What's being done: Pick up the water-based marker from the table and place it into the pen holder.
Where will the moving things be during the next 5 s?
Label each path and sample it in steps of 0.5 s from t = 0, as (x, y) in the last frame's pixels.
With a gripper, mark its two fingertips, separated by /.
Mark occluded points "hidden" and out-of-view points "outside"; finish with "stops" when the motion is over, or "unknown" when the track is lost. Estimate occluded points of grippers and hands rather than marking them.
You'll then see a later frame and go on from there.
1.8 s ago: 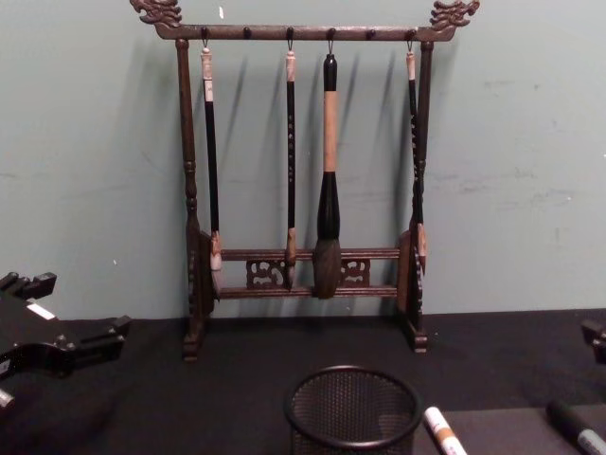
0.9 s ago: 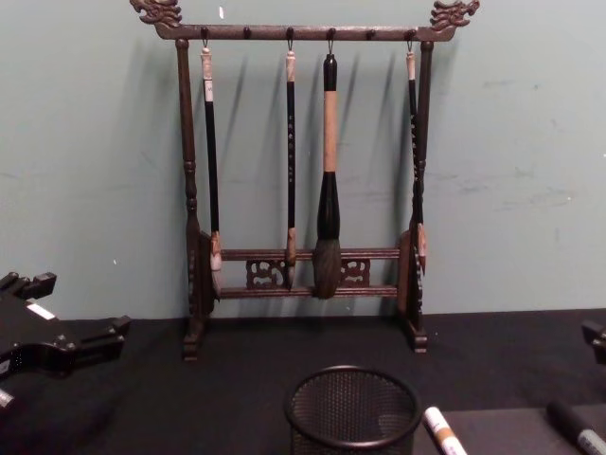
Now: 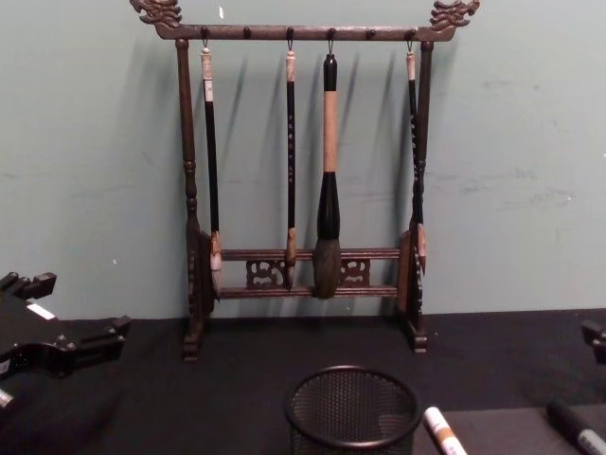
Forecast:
robot's right gripper: (592, 330)/outside (592, 330)/outside (583, 330)/outside (569, 357)/outside (555, 391)/outside (551, 425)/outside (549, 436)/outside (546, 451)/outside outside (550, 453)/(604, 430) (565, 445)/(591, 435)

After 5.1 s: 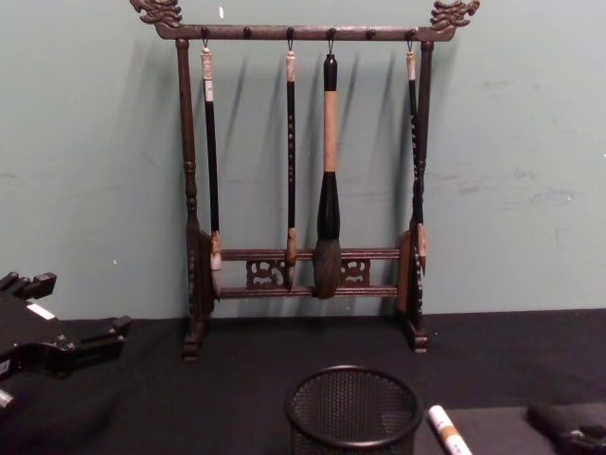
black-capped marker: (591, 451) (587, 450) (560, 357) (495, 272) (408, 268) (372, 294) (350, 322) (337, 341) (332, 350) (330, 359) (330, 379)
robot's right gripper: (569, 444)/(589, 436) (571, 441)/(586, 435) (548, 352)/(562, 346) (473, 240)/(487, 235) (382, 242)/(395, 238) (346, 267)/(360, 263) (320, 299)/(334, 294) (311, 318)/(325, 312) (306, 328)/(321, 321) (299, 328)/(325, 316) (282, 335)/(339, 309)

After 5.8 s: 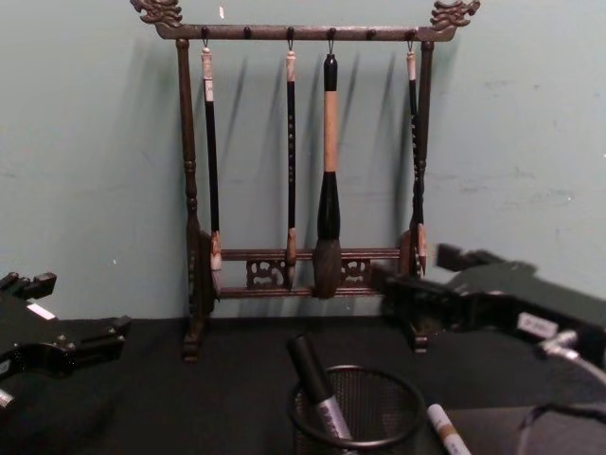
robot's right gripper: (368, 279)/(433, 257) (449, 316)/(515, 292) (443, 399)/(509, 370) (433, 418)/(500, 389) (422, 437)/(489, 405) (419, 447)/(486, 414) (418, 453)/(485, 421) outside/(485, 428) outside/(484, 428) outside/(476, 431) (443, 450)/(463, 439)

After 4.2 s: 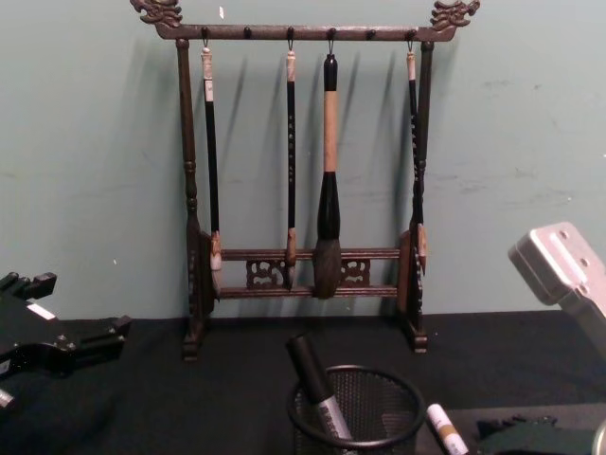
white marker with gold band: (461, 452) (460, 453) (460, 453) (463, 432) (470, 328) (409, 261) (352, 293) (342, 321) (337, 338) (343, 382) (341, 407)
robot's right gripper: outside/(484, 428) (431, 453)/(470, 434) (448, 448)/(460, 441) (446, 434)/(458, 428) (446, 306)/(458, 302) (391, 231)/(403, 228) (333, 258)/(346, 255) (319, 294)/(332, 291) (314, 310)/(327, 306) (312, 309)/(328, 304) (292, 311)/(341, 296)

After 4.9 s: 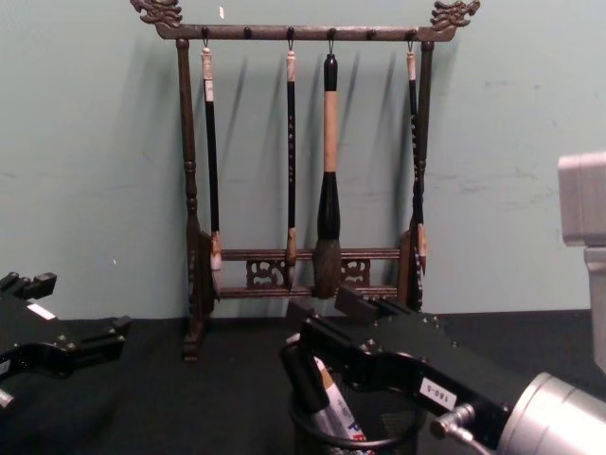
robot's right gripper: (295, 310)/(338, 297) (286, 315)/(357, 293) (396, 271)/(465, 250) (498, 318)/(569, 286) (505, 348)/(576, 312) stops

